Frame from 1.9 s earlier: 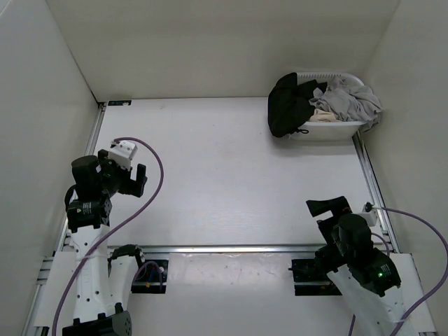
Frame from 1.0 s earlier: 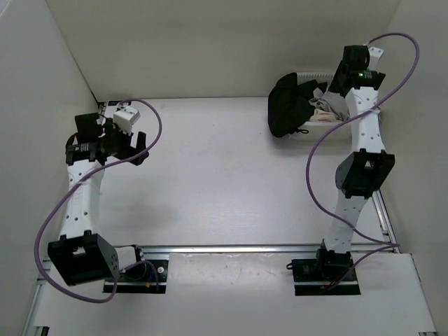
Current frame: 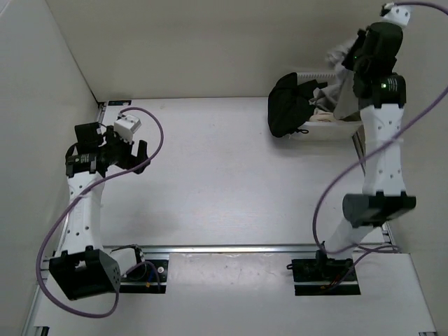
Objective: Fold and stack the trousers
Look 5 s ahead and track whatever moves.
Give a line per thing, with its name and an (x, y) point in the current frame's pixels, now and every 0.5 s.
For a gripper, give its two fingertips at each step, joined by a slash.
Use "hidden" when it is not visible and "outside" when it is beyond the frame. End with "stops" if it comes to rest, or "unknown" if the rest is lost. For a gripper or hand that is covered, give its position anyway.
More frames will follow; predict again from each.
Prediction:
grey trousers: (346, 83) (284, 80) (230, 176) (227, 179) (225, 182) (205, 180) (199, 179) (196, 180) (197, 183) (203, 190) (226, 212)
robot's left gripper: (130, 151)/(150, 161) (119, 150)/(143, 158) (110, 148)/(135, 155) (158, 169)/(173, 183) (170, 169)/(185, 179) (178, 137)/(193, 148) (190, 132)/(204, 149) (176, 164)/(190, 177) (180, 138)/(194, 147) (212, 157)/(216, 163) (229, 187)/(228, 209)
robot's right gripper: (354, 52)/(354, 52) (297, 7)/(297, 7) (196, 123)/(213, 125) (253, 185)/(274, 184) (252, 205)/(253, 205) (177, 195)/(186, 187) (243, 187)/(258, 183) (229, 218)/(232, 216) (179, 199)/(186, 191) (246, 166)/(259, 160) (262, 161)/(280, 161)

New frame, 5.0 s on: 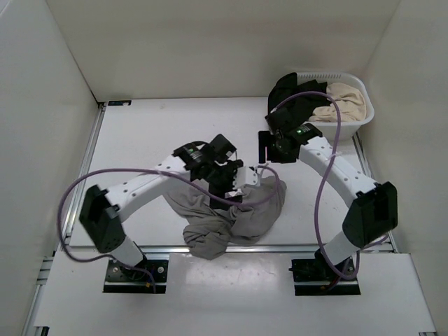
grey trousers: (227, 213) (232, 214) (228, 207) (227, 186) (226, 176) (226, 176) (224, 171) (220, 167) (229, 186) (231, 186) (224, 183)
robot's left gripper: (229, 187)/(228, 209) (171, 194)/(180, 212) (171, 187)/(171, 187) (140, 126)/(157, 137) (184, 213)/(187, 234) (193, 234)/(194, 239) (163, 172)/(164, 173) (127, 154)/(128, 155) (119, 171)/(135, 186) (138, 176)/(153, 186) (115, 162)/(115, 162)
robot's right gripper: (262, 161)/(280, 161) (250, 181)/(268, 183) (255, 175)/(255, 175) (283, 190)/(301, 197) (288, 194)/(305, 206) (280, 198)/(285, 203) (315, 186)/(315, 186) (326, 191)/(326, 191) (329, 192)/(329, 192) (340, 193)/(340, 193) (343, 187)/(343, 187)

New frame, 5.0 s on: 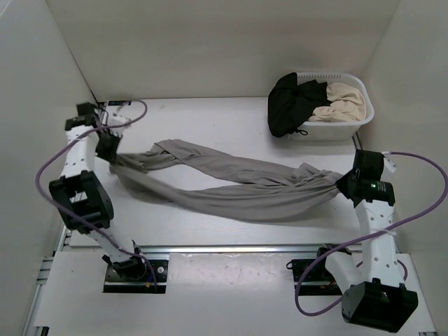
grey trousers: (224, 183) (216, 184) (216, 152) (214, 179) (215, 188) (216, 189) (215, 189) (215, 189) (215, 189) (210, 172) (211, 194)
robot's left gripper: (115, 161)/(115, 162) (99, 158)/(99, 158) (96, 130)/(96, 130) (93, 187)/(108, 193) (101, 162)/(114, 166) (111, 143)/(114, 143) (110, 136)/(124, 140) (101, 187)/(108, 187) (105, 189)/(111, 188) (78, 186)/(78, 186) (87, 227)/(87, 227)
robot's right gripper: (343, 187)/(343, 187) (341, 182)/(341, 182) (344, 149)/(344, 149) (334, 197)/(334, 197) (342, 202)/(342, 202) (345, 209)/(345, 209) (344, 208)/(344, 208) (343, 205)/(343, 205) (343, 205)/(343, 205) (356, 182)/(356, 182) (341, 226)/(341, 226)

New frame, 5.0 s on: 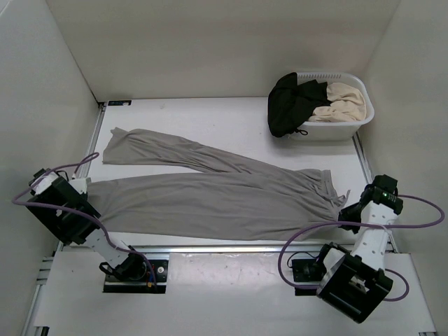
robot's left gripper: (87, 225)/(87, 225) (80, 230)/(92, 230) (89, 156)/(102, 158) (116, 159)/(125, 161) (107, 173)/(107, 173) (89, 146)/(105, 149) (107, 148)/(115, 149) (113, 150)/(113, 150) (114, 155)/(115, 155) (103, 132)/(104, 132) (88, 163)/(89, 163)
robot's right gripper: (340, 225)/(340, 225) (349, 222)/(359, 243) (346, 180)/(360, 198) (325, 167)/(338, 183) (328, 178)/(328, 178) (330, 163)/(336, 170) (322, 163)/(333, 173) (329, 157)/(342, 168) (320, 175)/(320, 175) (340, 156)/(340, 156) (351, 177)/(351, 177)

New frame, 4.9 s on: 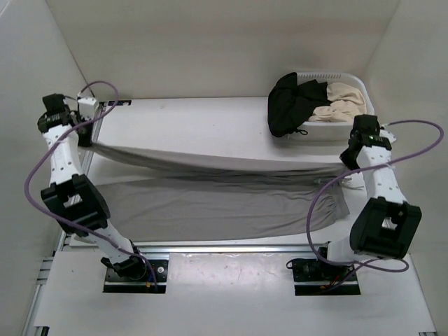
grey trousers: (211, 195) (212, 209) (213, 213) (211, 215) (208, 216) (208, 216) (209, 217) (209, 217) (209, 217) (211, 212) (216, 195)
robot's left gripper: (90, 144)/(90, 144) (83, 202)/(83, 202) (90, 228)/(90, 228) (89, 228)/(89, 228) (64, 156)/(64, 156) (76, 209)/(77, 209) (84, 235)/(84, 236) (68, 243)/(82, 246) (79, 204)/(98, 207) (97, 200)/(97, 200) (105, 172)/(110, 173)
robot's right gripper: (350, 166)/(350, 166) (343, 202)/(343, 202) (340, 221)/(340, 221) (341, 227)/(341, 227) (339, 222)/(339, 222) (341, 221)/(341, 221) (342, 224)/(345, 231) (351, 208)/(361, 229) (322, 201)/(327, 205) (313, 211)/(318, 215) (325, 188)/(329, 192)

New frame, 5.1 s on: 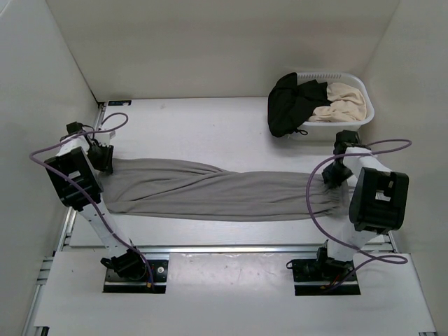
grey trousers: (217, 191) (217, 191) (217, 191) (216, 191) (216, 191) (216, 191) (215, 189) (227, 189) (229, 191) (214, 191) (214, 191)
robot's left gripper: (105, 170)/(112, 172) (94, 167)/(103, 168) (98, 181)/(98, 181) (94, 170)/(94, 170) (98, 174)/(98, 174) (98, 174)/(99, 174) (98, 178)/(101, 177) (95, 182)/(114, 181) (118, 180)/(136, 183) (125, 188)/(143, 192) (121, 178)/(139, 183)
robot's right gripper: (327, 183)/(331, 187) (328, 168)/(334, 173) (328, 185)/(334, 191) (328, 191)/(340, 206) (327, 191)/(339, 208) (330, 199)/(341, 218) (332, 195)/(332, 195) (347, 197)/(347, 197) (313, 164)/(313, 165) (239, 197)/(240, 197) (204, 203)/(224, 201)

